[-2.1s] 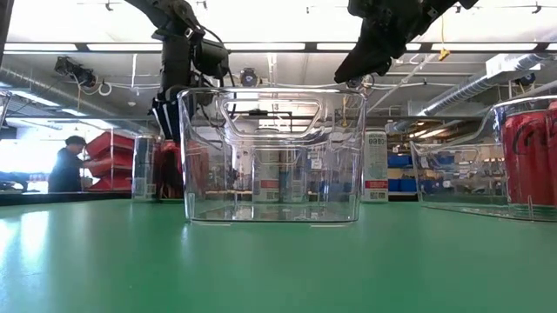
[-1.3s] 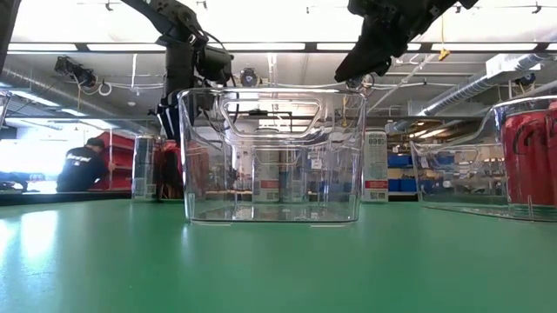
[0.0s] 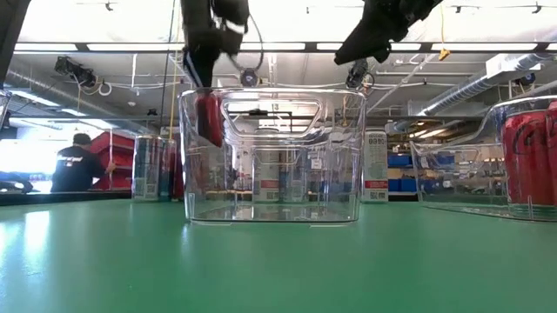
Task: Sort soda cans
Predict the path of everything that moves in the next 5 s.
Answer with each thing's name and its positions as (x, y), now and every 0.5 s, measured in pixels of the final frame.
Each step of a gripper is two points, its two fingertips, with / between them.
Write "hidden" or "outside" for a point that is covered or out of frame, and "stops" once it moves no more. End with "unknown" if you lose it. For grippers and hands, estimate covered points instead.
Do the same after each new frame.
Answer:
red Coca-Cola can: (209, 117) (231, 75) (259, 141) (258, 153) (257, 160) stops
robot's left gripper: (205, 96)/(208, 92) (226, 53)/(221, 40) (260, 111)/(249, 103) (262, 127)/(249, 117) (267, 101)/(254, 87) (269, 79)/(264, 67) (249, 32)/(248, 19) (239, 42)/(238, 30) (238, 44)/(239, 33) stops
robot's right gripper: (337, 56)/(337, 60) (344, 37)/(343, 42) (349, 38)/(348, 44) (350, 42)/(348, 48) (349, 14)/(347, 21) (362, 18)/(360, 24) (286, 57)/(288, 66) (240, 95)/(259, 114) (238, 103)/(254, 118) (254, 62)/(258, 69) (240, 98)/(260, 119)

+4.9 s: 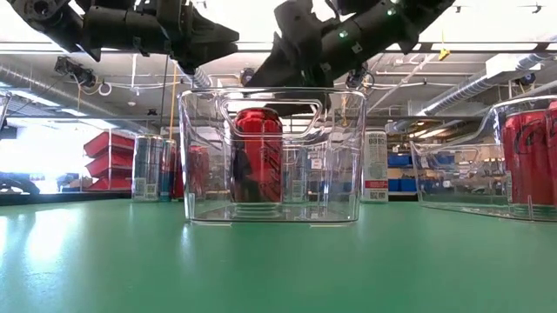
red Coca-Cola can: (257, 160) (260, 157) (261, 160) (273, 144) (289, 122) (339, 105) (430, 99) (458, 118) (470, 130) (492, 129) (509, 137)
robot's left gripper: (238, 47)/(239, 36) (238, 50)/(239, 39) (238, 52)/(238, 41) (238, 57)/(238, 46) (238, 57)/(238, 46) (242, 59)/(242, 48) (244, 43)/(243, 33) stops
robot's right gripper: (243, 95)/(260, 114) (238, 105)/(260, 124) (230, 88)/(250, 109) (241, 118)/(261, 129) (238, 119)/(254, 131) (337, 60)/(354, 75) (405, 89)/(427, 98) (431, 102)/(454, 107) (434, 111)/(455, 121) (455, 106)/(470, 118) (471, 116)/(481, 132)

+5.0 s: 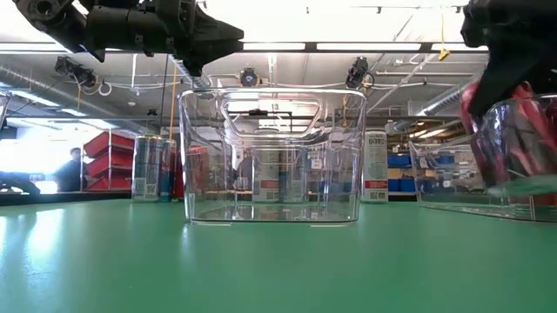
red Coca-Cola can: (509, 137) (525, 150) (529, 151) (531, 150) stops
robot's left gripper: (244, 44)/(243, 33) (244, 46)/(243, 35) (244, 46)/(243, 36) (246, 49)/(249, 42) (214, 62)/(214, 62) (202, 115)/(202, 115) (199, 125)/(204, 124) (192, 141)/(204, 139) (187, 146)/(201, 142) (185, 151)/(200, 146) (184, 158)/(198, 155)
robot's right gripper: (471, 116)/(481, 132) (485, 124)/(493, 144) (479, 94)/(482, 122) (408, 70)/(412, 89) (351, 59)/(354, 67) (349, 60)/(352, 68) (351, 62)/(353, 69) (352, 61)/(354, 70) (355, 63)/(356, 73) stops

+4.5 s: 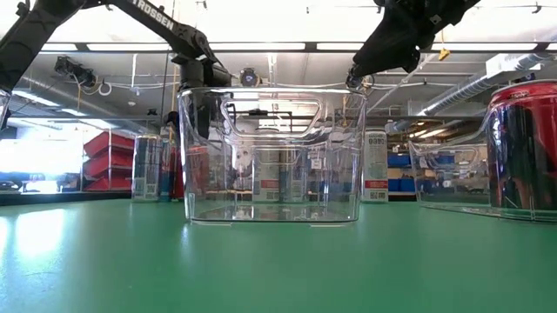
red Coca-Cola can: (191, 172) (194, 171) (197, 169) (206, 152) (231, 109) (284, 71) (352, 52) (389, 67) (399, 79) (401, 81) (405, 77)
robot's left gripper: (185, 151)/(200, 146) (184, 158)/(198, 155) (194, 158)/(204, 156) (200, 139)/(209, 137) (221, 90)/(230, 85) (274, 53)/(280, 39) (331, 44)/(336, 23) (368, 48)/(374, 27) (374, 67)/(382, 50) (373, 69)/(381, 52) (378, 64)/(385, 46)
robot's right gripper: (355, 63)/(356, 73) (355, 63)/(356, 74) (355, 63)/(356, 74) (355, 63)/(356, 74) (367, 44)/(368, 57) (420, 61)/(422, 69) (453, 90)/(458, 94) (506, 113)/(516, 113) (518, 131)/(528, 128) (518, 134)/(518, 134) (489, 137)/(489, 137)

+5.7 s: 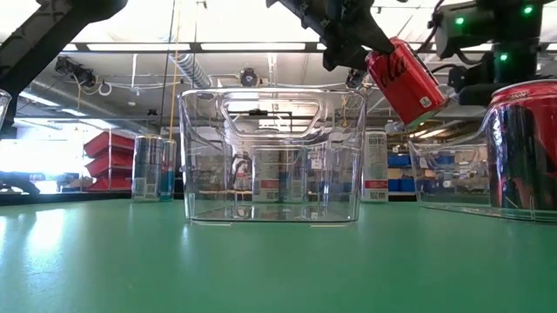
red Coca-Cola can: (406, 83) (399, 88) (422, 74) (433, 93) (435, 110) (440, 117) (440, 125) (436, 131) (432, 138) (434, 146) (443, 153)
clear plastic bin: (495, 166) (489, 166) (489, 166) (489, 166) (489, 166) (486, 166) (482, 166) (478, 166) (475, 165) (471, 165) (470, 165)
red Coca-Cola can: hidden (508, 161) (508, 161) (508, 161) (508, 161) (501, 161) (493, 161) (485, 160) (478, 160) (473, 160) (471, 160)
robot's left gripper: (380, 67)/(388, 49) (375, 72)/(382, 55) (393, 50)/(399, 32) (403, 79)/(411, 65) (404, 88)/(413, 75) (408, 97)/(417, 82) (411, 101)/(420, 85) (414, 103)/(424, 86) (412, 106)/(422, 89) (417, 110)/(428, 92) (430, 120)/(445, 103)
robot's right gripper: (507, 142)/(507, 142) (482, 142)/(482, 142) (470, 118)/(470, 118) (446, 84)/(446, 84) (445, 35)/(445, 35) (421, 35)/(421, 35) (431, 65)/(431, 65) (426, 64)/(426, 64) (433, 86)/(433, 86) (442, 94)/(442, 94) (446, 100)/(446, 100)

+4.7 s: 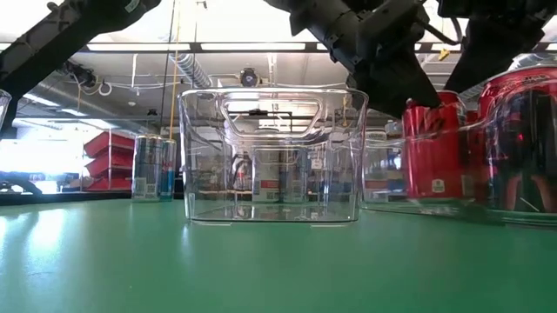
robot's left gripper: (423, 116)/(435, 98) (430, 119)/(447, 99) (422, 112)/(434, 94) (418, 111)/(424, 101) (433, 103)/(439, 93) (427, 100)/(436, 86) (418, 98)/(429, 78) (390, 105)/(390, 104) (391, 102)/(392, 102) (391, 96)/(391, 96) (412, 61)/(412, 61)
robot's right gripper: (445, 98)/(445, 98) (445, 98)/(445, 98) (441, 76)/(440, 78) (426, 66)/(426, 70) (432, 67)/(431, 72) (436, 62)/(435, 68) (433, 52)/(432, 58) (418, 88)/(418, 88) (400, 87)/(400, 87) (414, 66)/(414, 66) (411, 85)/(411, 85)

